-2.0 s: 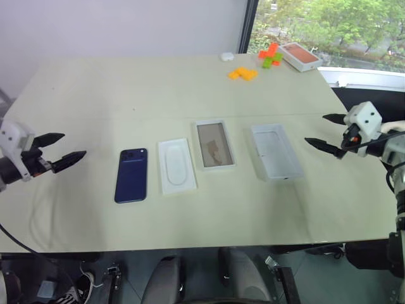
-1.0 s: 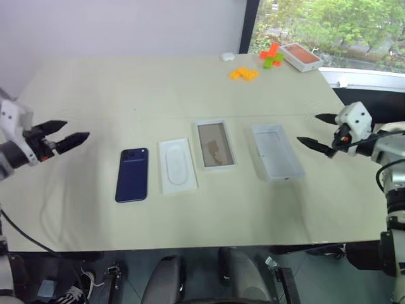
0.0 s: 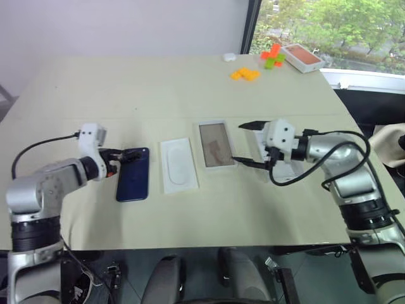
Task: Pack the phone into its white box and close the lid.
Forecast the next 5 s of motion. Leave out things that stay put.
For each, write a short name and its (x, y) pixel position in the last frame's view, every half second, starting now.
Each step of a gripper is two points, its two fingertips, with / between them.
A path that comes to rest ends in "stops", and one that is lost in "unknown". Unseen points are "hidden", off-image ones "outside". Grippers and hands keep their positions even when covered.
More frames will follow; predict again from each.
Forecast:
white insert tray: (177, 166) (177, 166) (182, 165) (191, 153) (201, 137) (209, 134) (211, 141) (213, 141) (219, 141) stops
left gripper: (142, 153)/(127, 152) (175, 153)/(162, 158) (177, 161)/(171, 167) (179, 149)/(180, 154) (189, 133)/(186, 134) (201, 130)/(196, 129) (204, 136)/(201, 135) (206, 137)/(202, 134) (227, 131)/(213, 130) (218, 138)/(204, 137) (177, 133)/(159, 125)
right gripper: (231, 157)/(238, 127) (228, 155)/(236, 125) (228, 153)/(238, 123) (230, 152)/(240, 123) (233, 151)/(243, 121) (235, 149)/(246, 120) (239, 153)/(249, 127) (242, 153)/(252, 127) (240, 153)/(251, 127) (239, 153)/(250, 127) (229, 148)/(243, 124)

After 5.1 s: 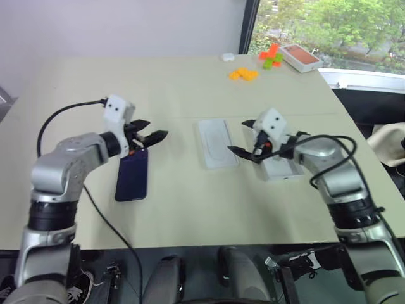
white insert tray: (217, 143) (217, 143) (217, 143) (217, 143) (217, 143) (214, 145) (211, 146) (209, 147) (208, 147) stops
white box base with brown interior: (218, 144) (218, 144) (218, 144) (218, 144) (217, 144) (214, 146) (211, 147) (209, 148) (208, 148) stops
left gripper: (168, 132)/(150, 122) (173, 141)/(158, 123) (169, 138)/(153, 119) (169, 140)/(154, 121) (169, 139)/(154, 121) (167, 138)/(151, 120) (165, 137)/(148, 119) (162, 137)/(145, 119) (150, 141)/(133, 128) (134, 157)/(123, 150) (119, 173)/(113, 172)
right gripper: (227, 147)/(242, 123) (210, 131)/(216, 124) (211, 139)/(214, 137) (214, 147)/(216, 144) (213, 149)/(216, 147) (210, 155)/(212, 152) (206, 157)/(208, 155) (201, 150)/(204, 147) (199, 140)/(202, 135) (176, 154)/(179, 150) (153, 168)/(155, 166)

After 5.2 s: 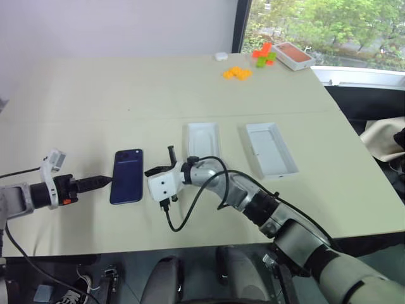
dark blue phone: (127, 176) (133, 175) (140, 174) (144, 172) (145, 171) (145, 168) (148, 167) (151, 166) (148, 165) (144, 164) (142, 163)
left gripper: (113, 179)/(109, 181) (121, 175)/(117, 179) (129, 170)/(125, 178) (134, 167)/(131, 177) (135, 165)/(131, 174) (134, 161)/(132, 170) (136, 161)/(136, 171) (144, 164)/(142, 174) (143, 164)/(141, 174) stops
right gripper: (144, 174)/(146, 172) (147, 173)/(148, 171) (151, 170)/(152, 168) (153, 168)/(155, 166) (155, 167)/(156, 165) (156, 166)/(157, 164) (156, 167)/(157, 165) (155, 168)/(157, 167) (153, 167)/(154, 165) (150, 166)/(151, 163) (147, 165)/(148, 162)

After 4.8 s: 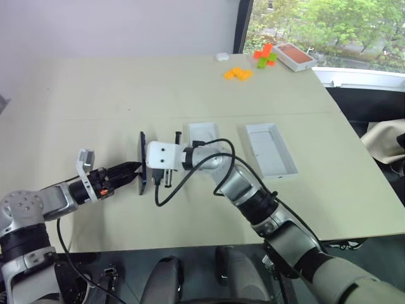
dark blue phone: (142, 163) (140, 163) (137, 163) (136, 163) (132, 165) (131, 169) (137, 165) (148, 146) (172, 136) (198, 132) (206, 139)
left gripper: (142, 164)/(139, 174) (139, 161)/(137, 171) (135, 158)/(134, 168) (136, 164)/(134, 171) (133, 165)/(130, 172) (130, 170)/(128, 175) (133, 169)/(131, 172) (143, 153)/(140, 156) (168, 143)/(165, 147) (192, 139)/(190, 142) (199, 144)/(197, 147)
right gripper: (147, 165)/(149, 162) (145, 165)/(146, 163) (142, 166)/(143, 163) (140, 166)/(142, 163) (137, 168)/(138, 166) (144, 166)/(146, 163) (169, 161)/(172, 155) (203, 163)/(207, 148) (232, 168)/(238, 138) (246, 171)/(253, 142) (251, 171)/(259, 142)

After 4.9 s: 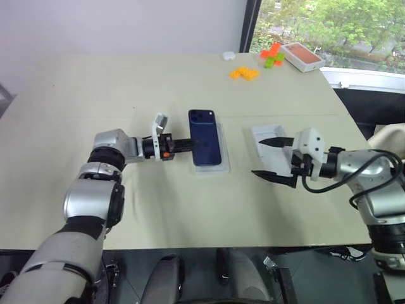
dark blue phone: (205, 137) (209, 146) (211, 146) (211, 147) (212, 147) (211, 147) (211, 147) (211, 147) (211, 150) (209, 158) (207, 158)
white box base with brown interior: (211, 148) (211, 148) (211, 148) (211, 148) (211, 148) (211, 148) (211, 148) (211, 148) (212, 151) (210, 159) (208, 159)
left gripper: (199, 143)/(196, 146) (202, 146)/(199, 149) (206, 137)/(199, 146) (196, 136)/(190, 137) (184, 143)/(171, 131) (177, 150)/(166, 130) (177, 142)/(170, 135) (188, 150)/(185, 150) (196, 159)/(193, 159) (194, 177)/(191, 175) (191, 177)/(188, 175)
right gripper: (251, 171)/(258, 142) (252, 169)/(261, 141) (249, 168)/(258, 139) (238, 155)/(249, 127) (236, 141)/(256, 123) (241, 139)/(260, 120) (239, 142)/(240, 134) (232, 152)/(235, 149) (229, 159)/(231, 156) (230, 174)/(232, 172) (227, 173)/(228, 172)

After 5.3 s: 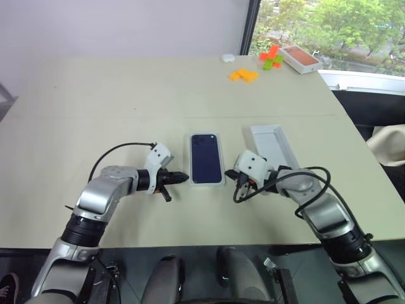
white box lid: (277, 153) (277, 153) (277, 153) (277, 153) (277, 153) (275, 151) (233, 119) (212, 114) (198, 118) (184, 122) (168, 128)
left gripper: (189, 177)/(187, 175) (185, 160)/(177, 151) (188, 154)/(176, 137) (190, 154)/(177, 136) (192, 154)/(178, 136) (193, 153)/(179, 136) (183, 145)/(168, 128) (173, 139)/(158, 123) (164, 135)/(149, 120) (158, 138)/(142, 121) (154, 149)/(140, 130)
right gripper: (225, 173)/(227, 172) (237, 149)/(247, 137) (242, 150)/(262, 142) (244, 153)/(264, 147) (247, 153)/(264, 149) (247, 149)/(256, 150) (218, 115)/(224, 117) (202, 109)/(208, 111) (191, 111)/(198, 114) (178, 115)/(185, 119) (161, 122)/(169, 126)

